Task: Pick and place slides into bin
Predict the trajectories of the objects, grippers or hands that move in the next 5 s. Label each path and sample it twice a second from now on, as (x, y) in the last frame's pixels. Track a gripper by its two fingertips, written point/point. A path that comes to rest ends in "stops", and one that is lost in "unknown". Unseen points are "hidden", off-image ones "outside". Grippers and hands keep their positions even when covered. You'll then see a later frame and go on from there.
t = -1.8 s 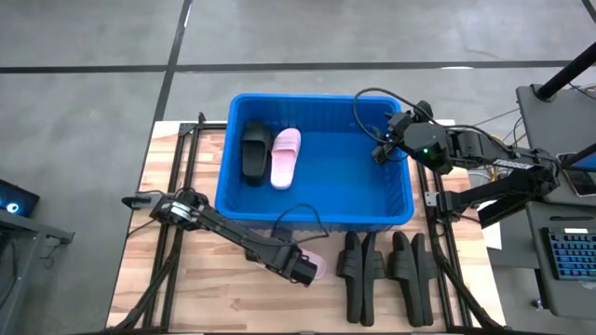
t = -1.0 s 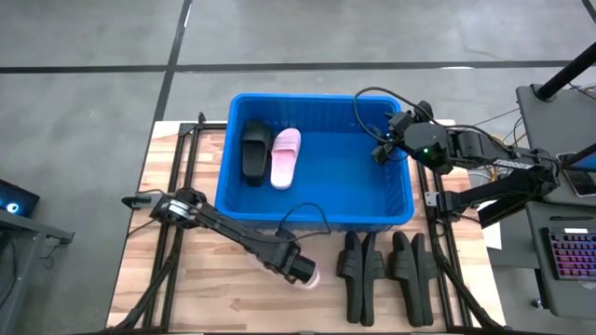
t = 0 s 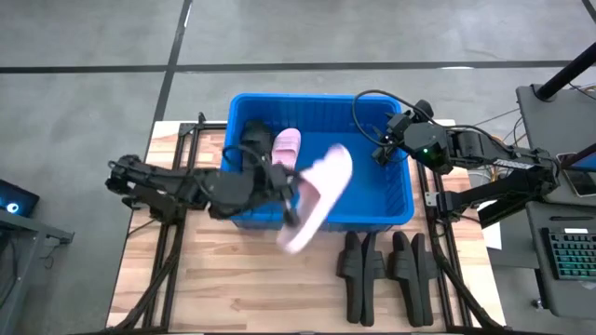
pink slide: (316, 197) (302, 172) (288, 147) (284, 145) (283, 149) stops
robot's left gripper: (313, 166)/(313, 166) (296, 127)/(296, 127) (284, 123)/(284, 123) (279, 128)/(279, 128) (279, 130)/(279, 130) (279, 130)/(279, 130) (277, 130)/(277, 130) (282, 126)/(284, 138) (275, 133)/(275, 153) (300, 142)/(302, 166) (321, 165)/(321, 187)

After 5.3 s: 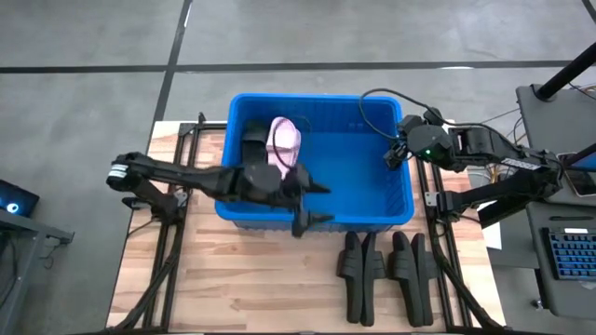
robot's left gripper: (331, 192)/(334, 216) (334, 246)/(337, 272) (339, 256)/(346, 279) (331, 232)/(332, 236) (270, 167)/(271, 169) (222, 150)/(223, 152) (212, 150)/(212, 152) (214, 152)/(214, 154) (215, 153)/(216, 155) (219, 155)/(219, 157) (223, 158)/(224, 160)
robot's right gripper: (384, 136)/(394, 126) (383, 139)/(392, 130) (379, 147)/(386, 136) (387, 183)/(387, 169) (360, 230)/(356, 215) (336, 257)/(335, 242) (330, 286)/(328, 270) (334, 289)/(331, 275) (340, 285)/(333, 273) (344, 272)/(337, 262) (340, 266)/(340, 266)

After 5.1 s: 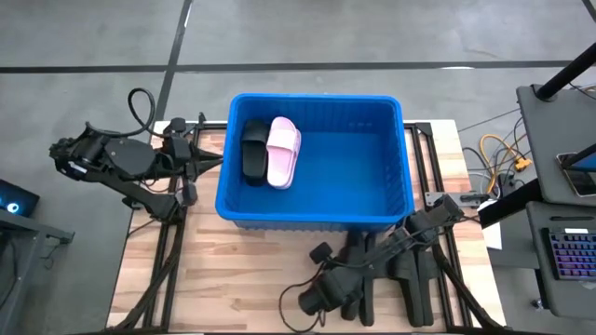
black slide: (350, 274) (335, 284) (307, 259) (285, 204) (289, 182) (301, 169) (312, 157) (313, 150) (313, 152) (315, 158) (315, 158)
robot's left gripper: (224, 158)/(224, 160) (224, 158)/(225, 160) (225, 159)/(225, 161) (227, 160)/(228, 161) (210, 142)/(210, 144) (209, 135)/(209, 137) (210, 132)/(211, 133) (218, 136)/(219, 138) stops
robot's right gripper: (337, 268)/(336, 267) (322, 272)/(321, 272) (300, 244)/(300, 243) (276, 174)/(276, 174) (294, 154)/(294, 154) (303, 143)/(303, 142) (306, 142)/(306, 142) (304, 139)/(304, 139) (306, 142)/(306, 139) (308, 150)/(309, 136) (317, 155)/(318, 143)

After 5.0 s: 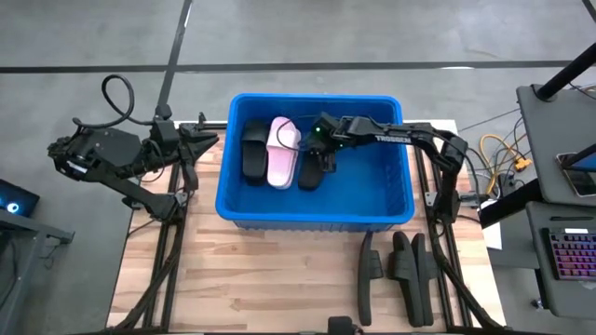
robot's right gripper: (317, 155)/(318, 143) (320, 150)/(321, 142) (312, 145)/(312, 145) (308, 144)/(308, 144) (308, 139)/(308, 139) (312, 143)/(312, 139) (313, 142)/(314, 135) (312, 145)/(315, 131) (307, 151)/(311, 134) (303, 147)/(308, 130) (347, 188)/(354, 172)

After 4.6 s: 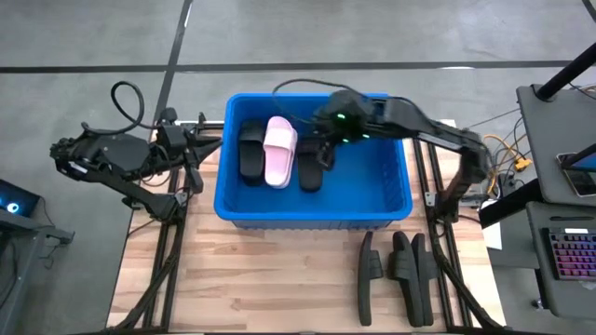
black slide: (367, 277) (367, 277) (367, 277) (367, 277) (367, 277) (365, 277) (362, 277) (354, 278) (347, 260) (340, 213) (334, 167)
robot's left gripper: (222, 139)/(223, 141) (225, 141)/(226, 143) (234, 147)/(235, 148) (244, 153)/(245, 155) (249, 156)/(249, 158) (247, 155)/(248, 157) (248, 155)/(248, 157) (248, 155)/(249, 156) (249, 154)/(249, 155) (241, 149)/(242, 151) (216, 133)/(217, 135)
robot's right gripper: (307, 149)/(311, 133) (356, 201)/(363, 185) (378, 248)/(385, 232) (384, 284)/(389, 268) (379, 285)/(383, 270) (374, 279)/(378, 266) (376, 272)/(376, 271) (370, 276)/(370, 276) (348, 247)/(348, 247) (342, 176)/(342, 176) (347, 128)/(347, 128)

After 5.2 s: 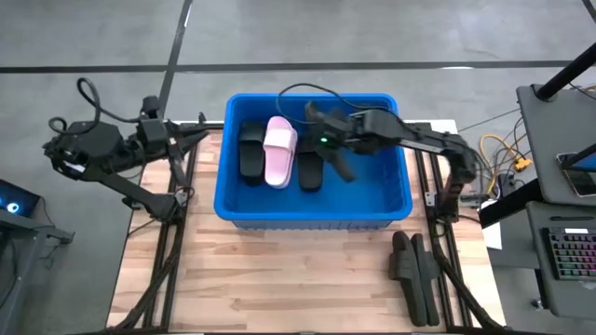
black slide: (332, 148) (321, 146) (322, 145) (322, 149) (322, 153) (321, 154) (318, 151) (312, 151) (310, 154) (308, 156) (307, 158)
robot's left gripper: (209, 129)/(209, 131) (193, 122)/(194, 123) (176, 113)/(177, 115) (180, 116)/(181, 118) stops
robot's right gripper: (339, 129)/(339, 129) (328, 130)/(328, 130) (329, 127)/(329, 127) (335, 133)/(335, 133) (332, 141)/(332, 141) (328, 142)/(328, 142) (317, 140)/(317, 140) (302, 146)/(305, 145) (292, 151)/(304, 148) (284, 134)/(299, 131) (289, 128)/(300, 117)

